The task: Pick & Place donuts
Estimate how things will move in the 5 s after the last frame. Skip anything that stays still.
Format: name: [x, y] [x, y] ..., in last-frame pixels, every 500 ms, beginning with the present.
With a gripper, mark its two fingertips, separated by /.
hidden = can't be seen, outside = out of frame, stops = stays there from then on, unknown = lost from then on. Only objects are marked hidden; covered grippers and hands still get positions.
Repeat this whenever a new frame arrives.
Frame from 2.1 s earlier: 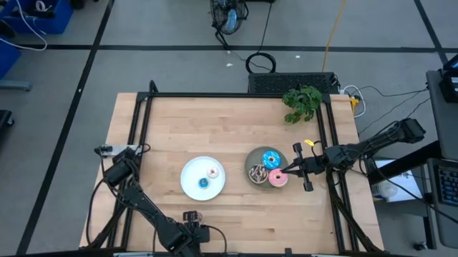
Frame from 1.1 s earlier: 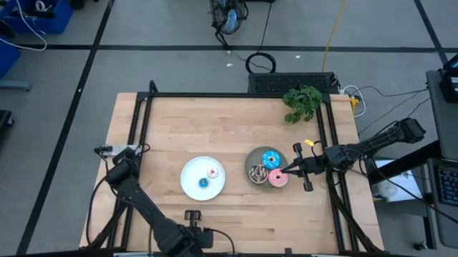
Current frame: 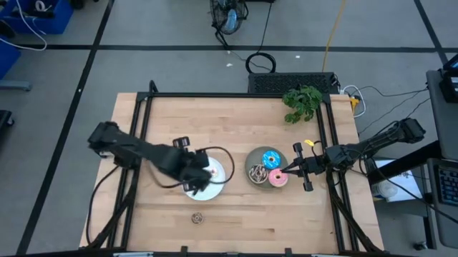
robot's left gripper: [194, 161]/[194, 162] [192, 175]/[192, 176] [194, 181]/[194, 183] [194, 173]/[194, 185] [202, 191]/[202, 200] [201, 214]/[201, 214] [199, 216]/[199, 217] [200, 210]/[198, 220] [198, 208]/[196, 217] [200, 213]/[199, 221] [203, 220]/[203, 220]

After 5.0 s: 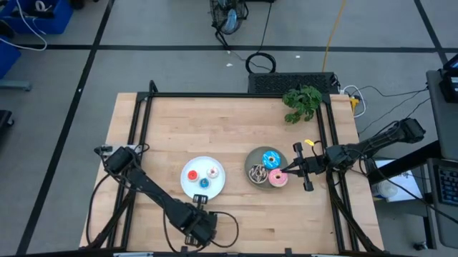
robot's left gripper: [203, 220]/[203, 220] [205, 206]/[205, 207] [205, 189]/[205, 190] [196, 189]/[196, 190] [194, 188]/[194, 188] [195, 187]/[195, 188] [195, 186]/[196, 194] [194, 185]/[194, 193] [193, 164]/[193, 164] [188, 151]/[188, 151] [183, 145]/[183, 145]
robot's right gripper: [281, 171]/[281, 171] [281, 171]/[281, 171] [281, 171]/[281, 171] [281, 171]/[281, 171] [281, 171]/[281, 171] [281, 171]/[281, 171] [281, 171]/[281, 171] [281, 171]/[281, 171] [281, 171]/[281, 171] [280, 166]/[280, 166] [280, 159]/[280, 159]

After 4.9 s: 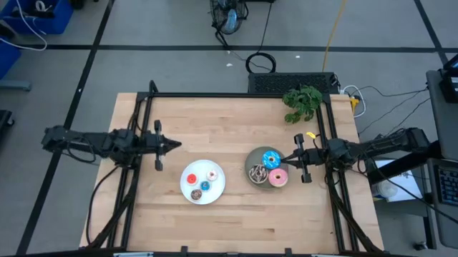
robot's right gripper: [280, 160]/[280, 160] [288, 155]/[288, 155] [287, 151]/[287, 151] stops

